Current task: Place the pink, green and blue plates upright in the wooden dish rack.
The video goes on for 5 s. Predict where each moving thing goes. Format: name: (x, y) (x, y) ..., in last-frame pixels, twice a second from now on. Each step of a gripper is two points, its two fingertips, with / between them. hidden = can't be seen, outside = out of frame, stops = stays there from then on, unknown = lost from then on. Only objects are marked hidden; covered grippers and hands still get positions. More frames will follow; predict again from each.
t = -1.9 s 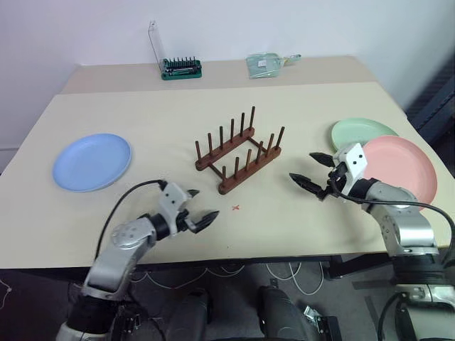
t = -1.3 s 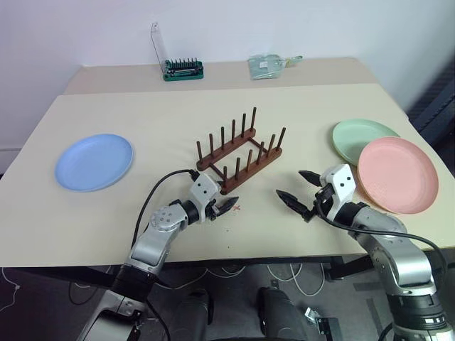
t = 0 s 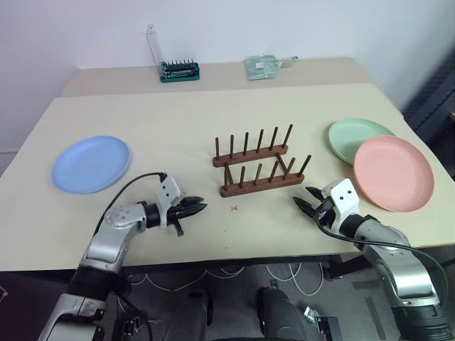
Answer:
wooden dish rack: (259, 165) (261, 160) (259, 153) (259, 151) stops
pink plate: (396, 174) (396, 174) (396, 174) (396, 174) (396, 174) (405, 177) (371, 75) (301, 81) (299, 104) (301, 125) (299, 124)
left gripper: (203, 199)/(207, 205) (213, 194)/(214, 197) (215, 179)/(218, 182) (220, 181)/(222, 183) (229, 200)/(230, 202) (232, 205)/(233, 207) (228, 199)/(230, 201) (209, 198)/(210, 200) (210, 197)/(212, 199) stops
right gripper: (293, 197)/(306, 187) (289, 188)/(293, 185) (285, 179)/(288, 177) (303, 182)/(308, 178) (352, 199)/(362, 190) (372, 197)/(374, 193) (341, 113)/(350, 109) (295, 94)/(299, 92) (300, 102)/(307, 100) (317, 108)/(331, 105) (351, 140)/(373, 131)

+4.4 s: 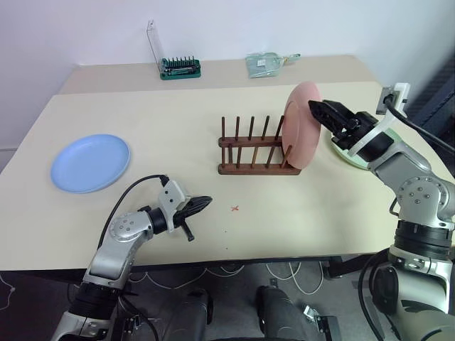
green plate: (365, 143) (365, 143) (369, 143) (379, 55) (338, 16) (266, 98) (267, 91) (266, 112) (266, 123) stops
left gripper: (211, 198)/(213, 200) (213, 198)/(215, 200) (215, 198)/(216, 200) (216, 198)/(217, 201) (216, 198)/(218, 200) (216, 199)/(218, 201) (216, 199)/(218, 201) (216, 198)/(218, 200) (202, 198)/(203, 200) (116, 154)/(145, 158) (67, 182)/(82, 171)
right gripper: (309, 102)/(319, 100) (351, 134)/(377, 126) (351, 161)/(357, 153) (348, 84)/(351, 76) (306, 46)/(310, 40) (260, 107)/(267, 105) (264, 92)/(269, 90) (263, 95)/(269, 94) (259, 86)/(281, 75) (231, 100)/(254, 71) (205, 125)/(223, 91)

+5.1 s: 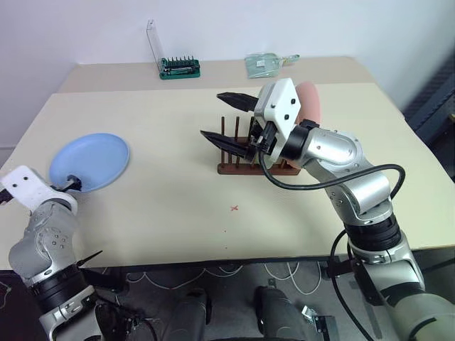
blue plate: (92, 163) (104, 163) (140, 122) (176, 81) (183, 80) (177, 72) (181, 73) (186, 72) (181, 45) (187, 50) (217, 83)
left gripper: (60, 191)/(70, 177) (68, 185)/(69, 180) (96, 128)/(99, 125) (125, 72)/(129, 70) (133, 64)/(136, 63) (124, 62)/(128, 60) (127, 61)/(136, 60) (130, 60)/(145, 58) (69, 108)/(98, 106) (94, 145)/(128, 146) (144, 160)/(170, 168)
right gripper: (200, 131)/(217, 95) (203, 139)/(218, 106) (195, 138)/(202, 105) (187, 137)/(186, 105) (190, 136)/(188, 105) (193, 141)/(193, 109) (194, 135)/(192, 113) (196, 127)/(192, 119) (178, 93)/(190, 87) (183, 87)/(199, 82) (208, 93)/(220, 91)

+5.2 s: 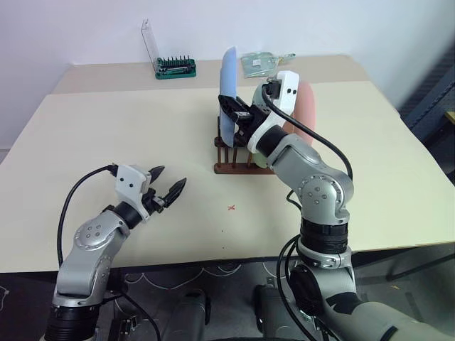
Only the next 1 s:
blue plate: (228, 97) (228, 125) (234, 125)
left gripper: (164, 166)/(186, 178) (170, 168)/(191, 180) (175, 167)/(197, 180)
right gripper: (218, 96)/(229, 95) (207, 95)/(234, 94) (236, 90)/(269, 61)

